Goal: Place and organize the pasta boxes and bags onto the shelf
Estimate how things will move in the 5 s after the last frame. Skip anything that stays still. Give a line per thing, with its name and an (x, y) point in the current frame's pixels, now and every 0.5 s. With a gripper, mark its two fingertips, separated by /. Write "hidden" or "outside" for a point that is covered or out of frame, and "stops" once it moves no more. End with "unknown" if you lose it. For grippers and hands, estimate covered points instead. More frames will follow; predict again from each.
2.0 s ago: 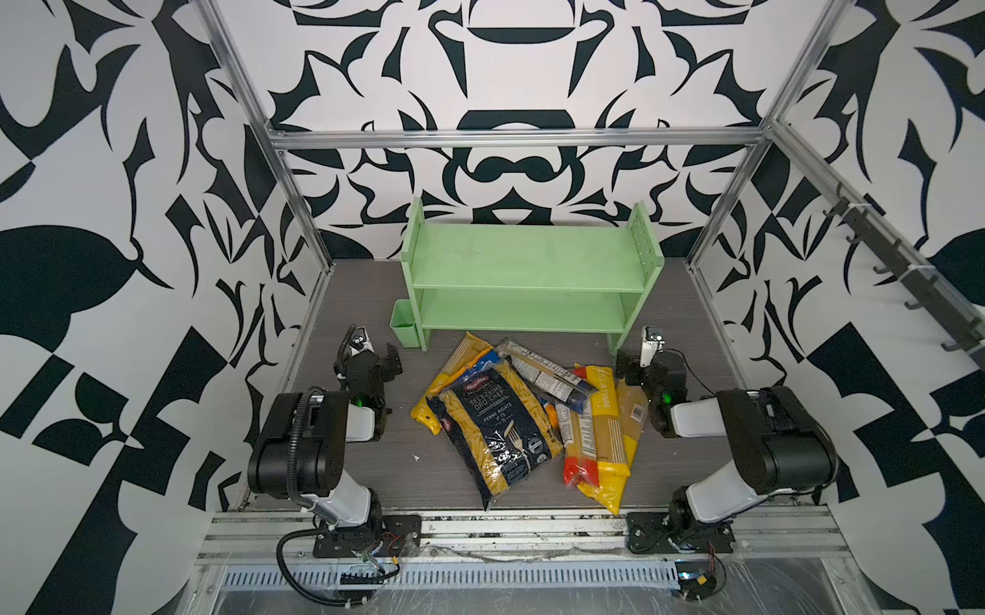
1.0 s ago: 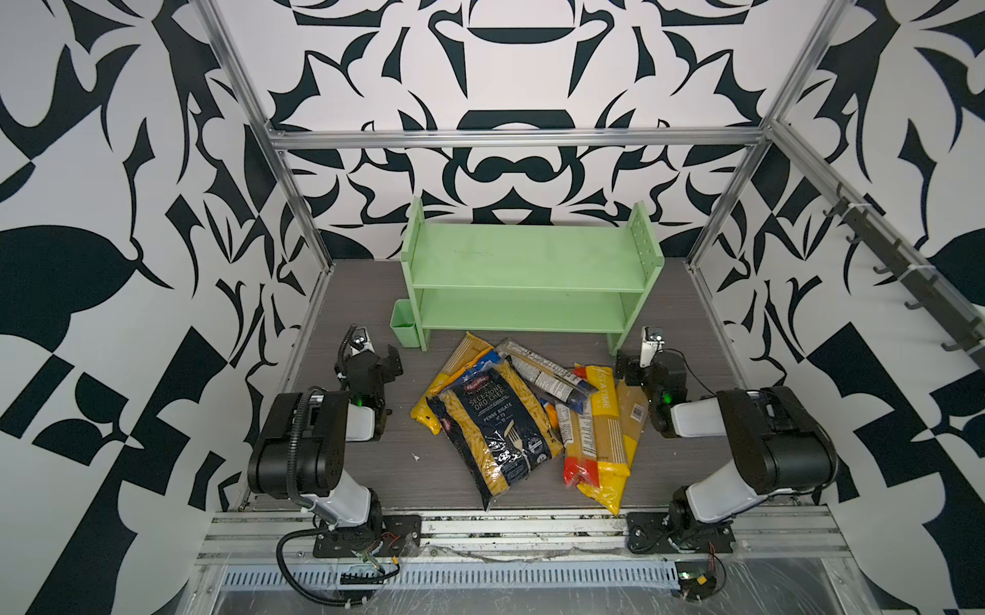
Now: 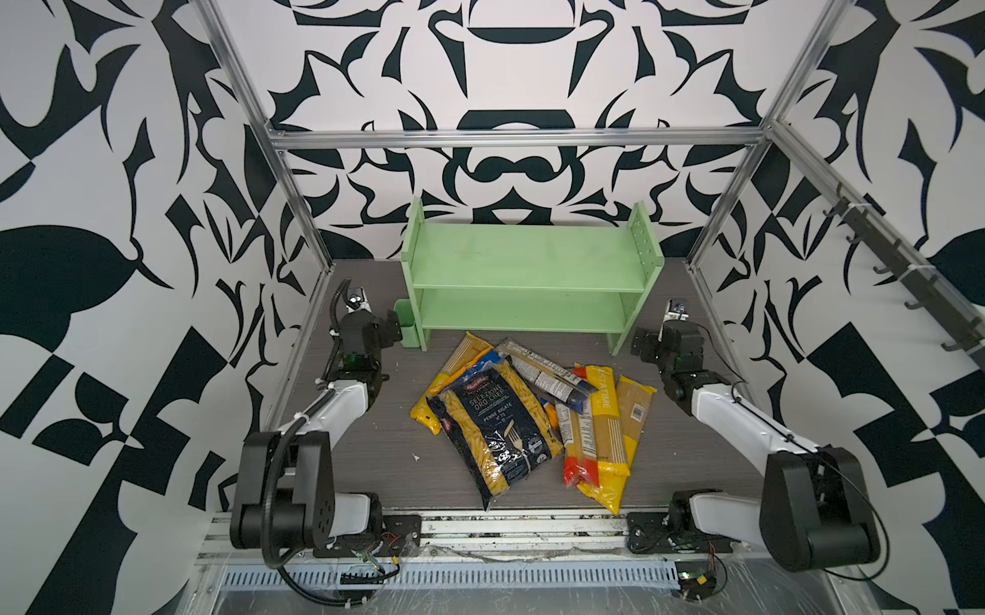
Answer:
robot's left gripper: (347, 320)/(387, 312) (339, 356)/(377, 334) (369, 407)/(399, 379) (413, 423)/(445, 402) (438, 440)/(468, 421) (457, 430)/(483, 411) (464, 426)/(488, 409) (477, 418)/(500, 403) (487, 411)/(495, 407) (483, 410)/(491, 407) (485, 401)/(492, 399)
robot's right gripper: (641, 331)/(682, 338) (641, 341)/(684, 352) (569, 359)/(608, 357) (549, 368)/(586, 366) (559, 377)/(596, 374) (556, 391)/(592, 387) (547, 400)/(580, 397) (542, 407)/(569, 406) stops

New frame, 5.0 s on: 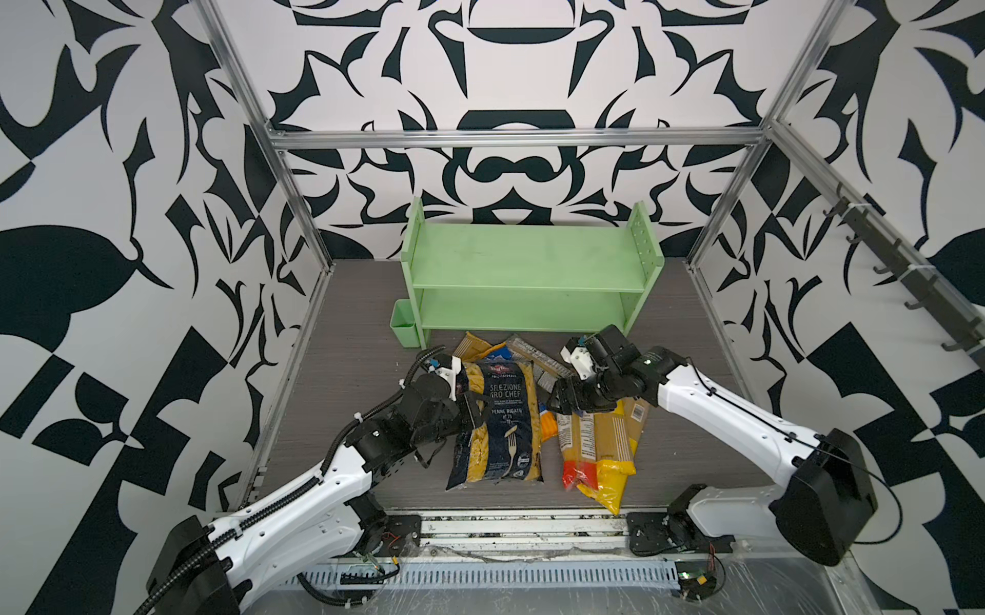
black and yellow penne bag: (497, 421) (493, 401) (500, 380) (508, 349) (523, 298) (540, 242) (543, 207) (542, 206) (541, 205) (552, 213) (563, 221)
robot's left gripper: (485, 401)/(492, 399) (489, 383)/(497, 381) (502, 355)/(510, 354) (507, 334)/(515, 333) (521, 283)/(529, 283) (535, 220)/(542, 218) (533, 183)/(539, 179) (531, 184)/(536, 180) (529, 183)/(533, 178) (536, 187)/(538, 181) (553, 198)/(556, 193)
robot's right gripper: (547, 407)/(574, 406) (548, 405)/(574, 404) (555, 400)/(581, 401) (561, 405)/(587, 405) (568, 409)/(594, 408) (570, 408)/(596, 408) (570, 406)/(597, 407) (566, 400)/(593, 403) (565, 395)/(592, 399) stops

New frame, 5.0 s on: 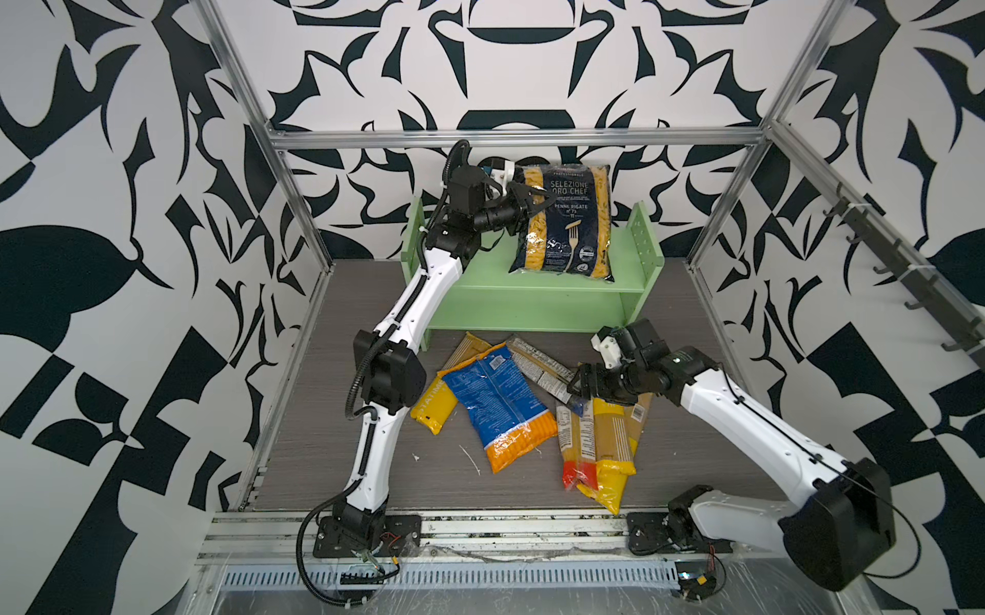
black and yellow penne bag: (563, 221) (571, 229) (579, 237) stops
robot's left gripper: (554, 199)/(557, 194) (559, 207)/(561, 202) (563, 215)/(568, 202) (559, 227)/(569, 206) (535, 235)/(554, 216) (527, 229)/(542, 215) (541, 229)/(546, 224) (546, 232)/(555, 224) (510, 244)/(536, 227) (475, 256)/(509, 243) (423, 334)/(460, 317)
robot's right gripper: (569, 389)/(596, 394) (582, 402)/(610, 408) (594, 412)/(623, 420) (593, 412)/(625, 421) (593, 413)/(626, 422) (594, 412)/(626, 422) (599, 415)/(632, 424) (600, 417)/(633, 428) (595, 417)/(629, 428) (587, 407)/(626, 412) (559, 414)/(595, 412)

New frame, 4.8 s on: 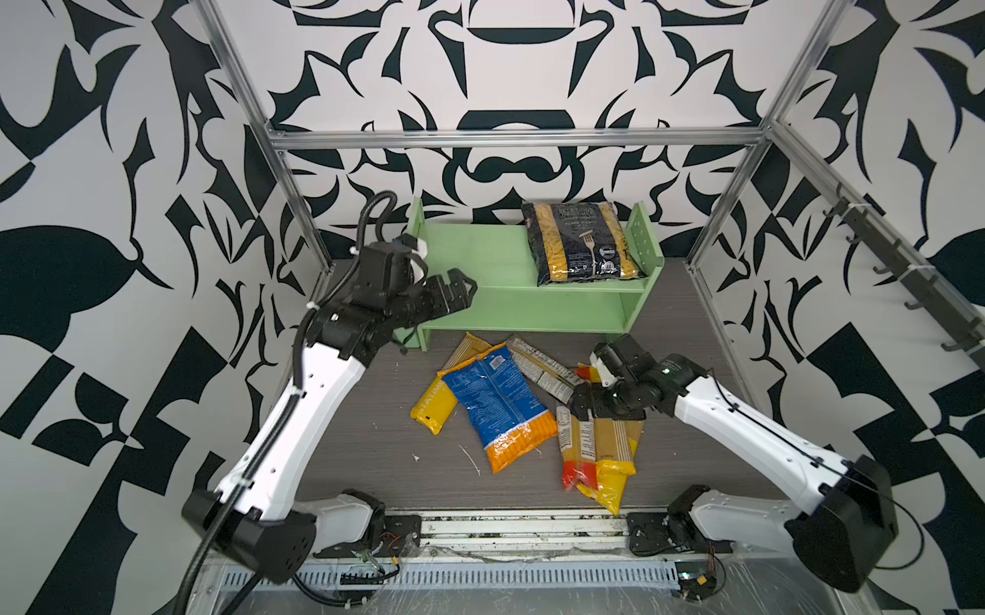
blue and orange pasta bag: (499, 406) (499, 406) (499, 406) (499, 406) (499, 406) (504, 400) (512, 394) (515, 392) (505, 406) (492, 407) (485, 393)
robot's left gripper: (438, 299)/(475, 286) (416, 369)/(450, 347) (430, 404)/(462, 381) (455, 421)/(489, 400) (464, 426)/(494, 405) (481, 411)/(508, 392) (498, 397)/(509, 387) (505, 391)/(512, 386) (500, 397)/(504, 395) (490, 392)/(494, 391) (485, 377)/(490, 376)
robot's right gripper: (572, 410)/(610, 410) (538, 412)/(573, 407) (528, 405)/(561, 399) (551, 420)/(586, 413) (572, 431)/(608, 424) (579, 438)/(616, 431) (573, 437)/(610, 429) (570, 431)/(607, 422) (568, 430)/(605, 421) (565, 428)/(601, 420) (558, 427)/(594, 419)

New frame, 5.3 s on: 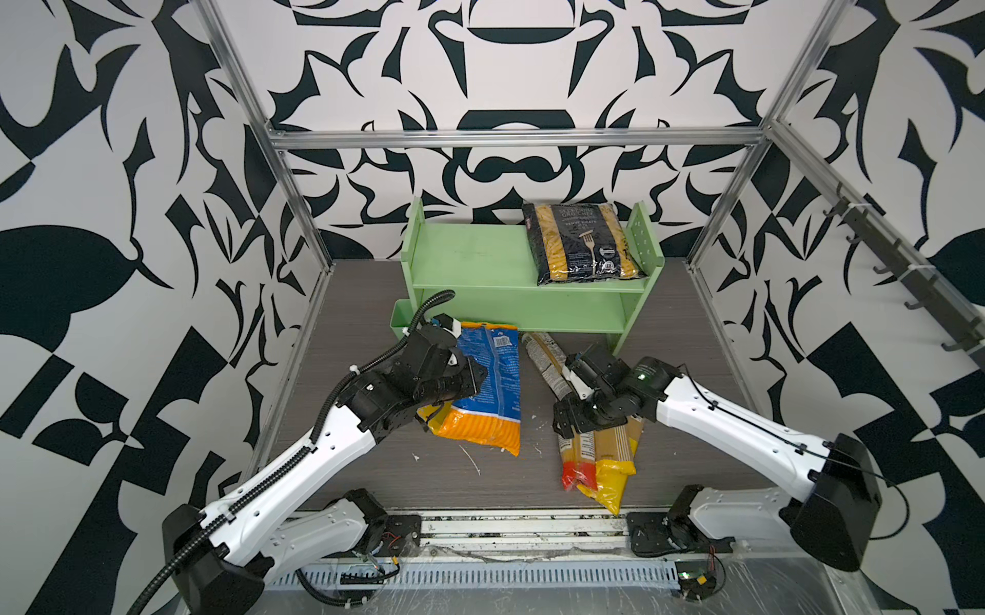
blue and orange pasta bag: (482, 386) (476, 370) (471, 352) (477, 322) (481, 261) (480, 228) (477, 224) (476, 230) (481, 240) stops
robot's left gripper: (481, 372)/(486, 371) (474, 357)/(479, 356) (466, 336)/(471, 335) (472, 311)/(477, 310) (475, 242)/(480, 240) (476, 208)/(480, 206) (467, 206)/(471, 203) (470, 212)/(474, 208) (461, 218)/(477, 203) (435, 218)/(452, 199) (435, 215)/(444, 204)
robot's right gripper: (555, 428)/(590, 420) (545, 420)/(580, 411) (544, 420)/(578, 410) (543, 419)/(577, 410) (537, 411)/(571, 403) (541, 405)/(575, 399) (543, 397)/(577, 393) (541, 393)/(576, 391) (542, 392)/(578, 391) (547, 390)/(584, 390) (547, 389)/(587, 390)

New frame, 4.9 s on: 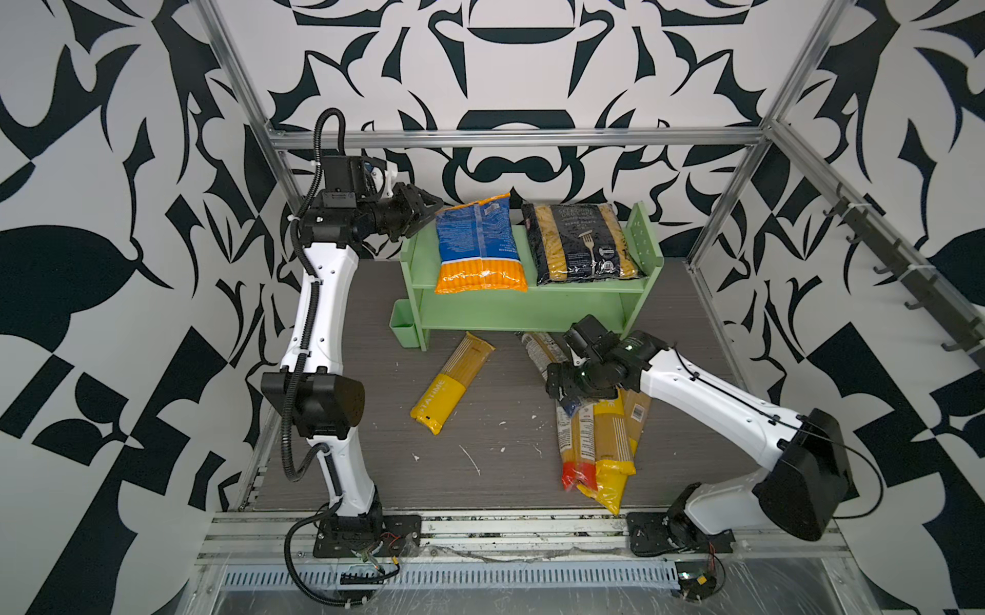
grey spaghetti pack: (556, 371) (556, 371) (556, 371) (556, 371) (556, 371) (555, 371) (554, 371) (561, 371) (569, 378) (578, 388) (589, 390)
robot's left gripper: (434, 213)/(442, 202) (409, 230)/(437, 211) (391, 303)/(425, 288) (384, 327)/(419, 312) (384, 318)/(419, 304) (386, 313)/(422, 301) (382, 315)/(418, 304) (383, 318)/(418, 306) (384, 317)/(420, 305) (388, 314)/(423, 301) (385, 305)/(421, 291)
robot's right gripper: (548, 389)/(586, 390) (561, 381)/(604, 378) (559, 415)/(597, 410) (558, 411)/(597, 399) (558, 398)/(596, 390) (557, 404)/(593, 395) (558, 402)/(591, 393) (568, 397)/(582, 392) (579, 407)/(593, 403) (589, 417)/(604, 413) (601, 421)/(616, 416)

